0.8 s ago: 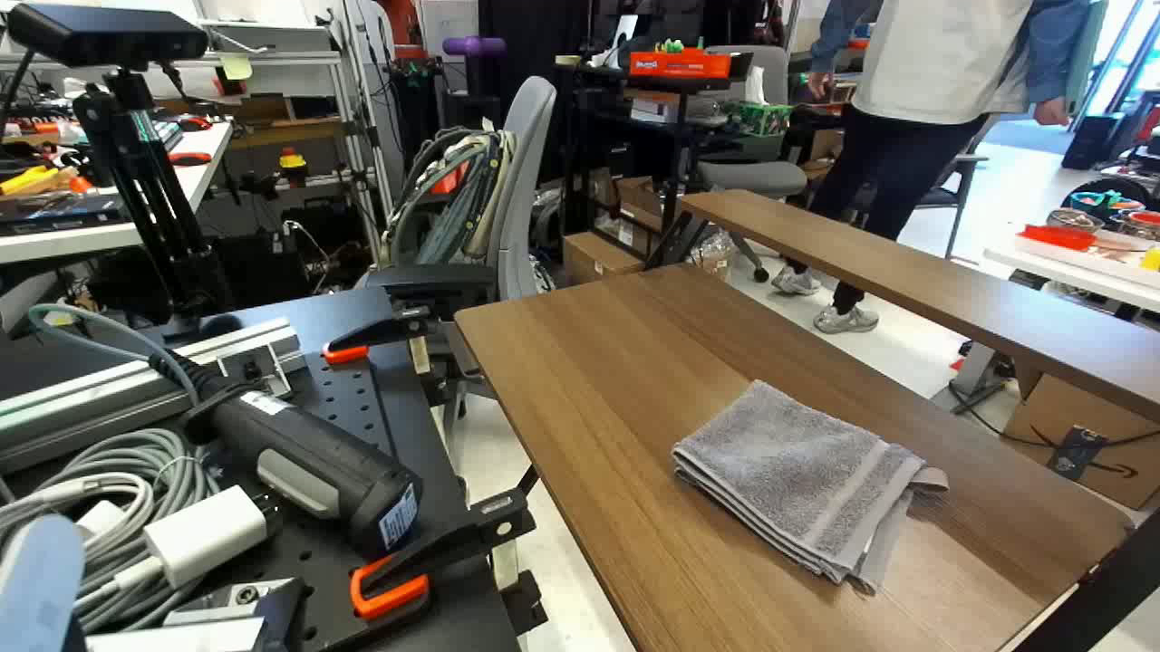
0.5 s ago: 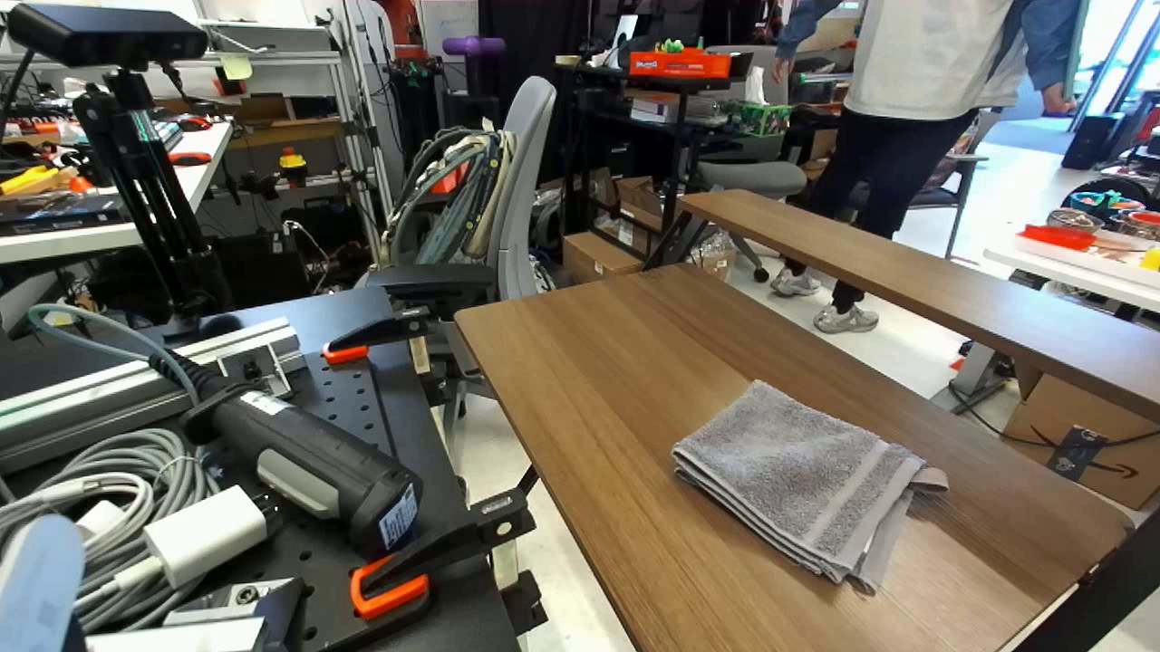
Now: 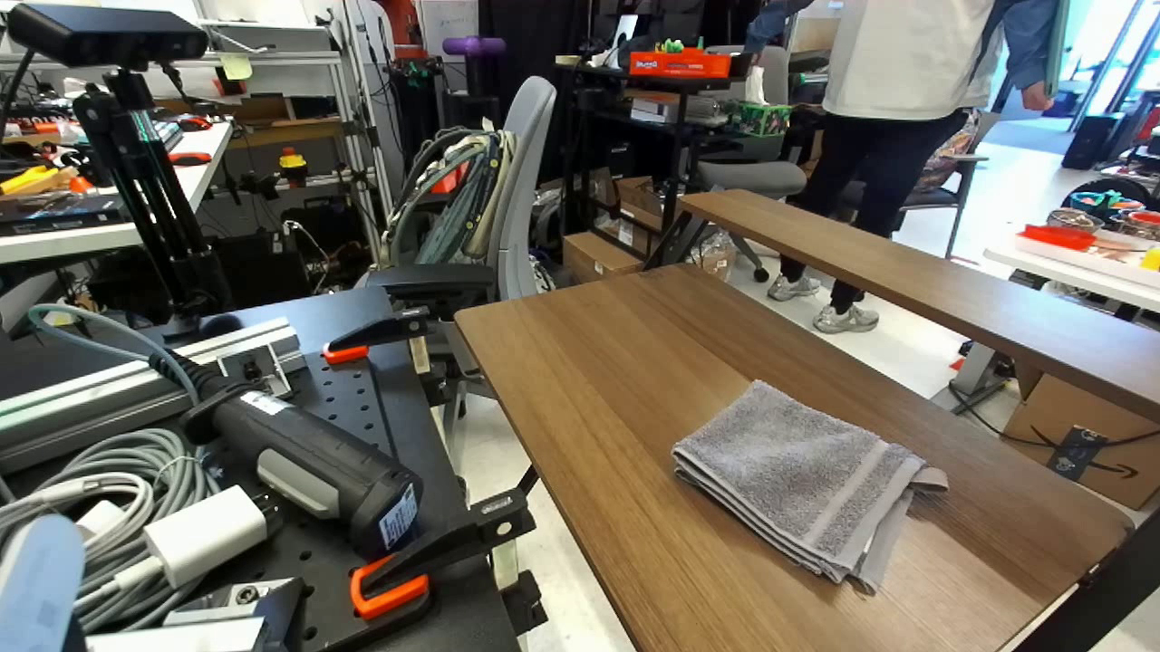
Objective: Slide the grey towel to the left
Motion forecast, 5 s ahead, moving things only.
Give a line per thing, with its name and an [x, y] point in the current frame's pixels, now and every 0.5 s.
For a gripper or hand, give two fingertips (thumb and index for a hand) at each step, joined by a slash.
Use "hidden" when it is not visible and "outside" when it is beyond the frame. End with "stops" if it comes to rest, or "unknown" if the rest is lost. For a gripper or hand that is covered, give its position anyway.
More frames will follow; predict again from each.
grey folded towel: [807, 480] [807, 480] [807, 480] [807, 480] [807, 480] [807, 480] [807, 480] [807, 480] [807, 480] [788, 464] [737, 419]
human hand on the right: [1026, 101]/[1039, 109] [1002, 104]/[1013, 110] [989, 105]/[1000, 114] [975, 107]/[988, 116] [976, 107]/[989, 116] [979, 107]/[991, 116] outside outside outside outside [975, 109]/[989, 116]
gripper: outside outside outside [709, 96]/[659, 71] [779, 241]/[731, 199] [804, 365]/[762, 309] [818, 377]/[771, 322] [809, 413]/[761, 355] [833, 474]/[787, 411] [820, 493]/[775, 434] [761, 448]/[714, 404]

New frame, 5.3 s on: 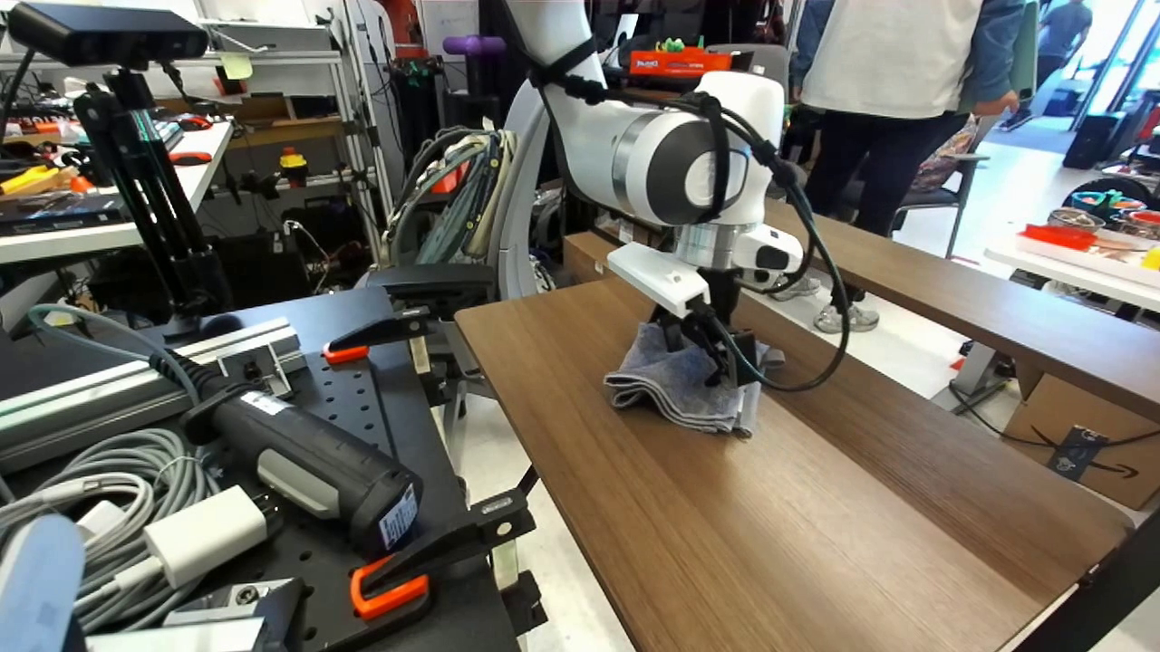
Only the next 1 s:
grey folded towel: [692, 377] [647, 344] [649, 342]
gripper: [713, 399]/[670, 365] [673, 357]/[632, 330] [672, 306]/[631, 281]

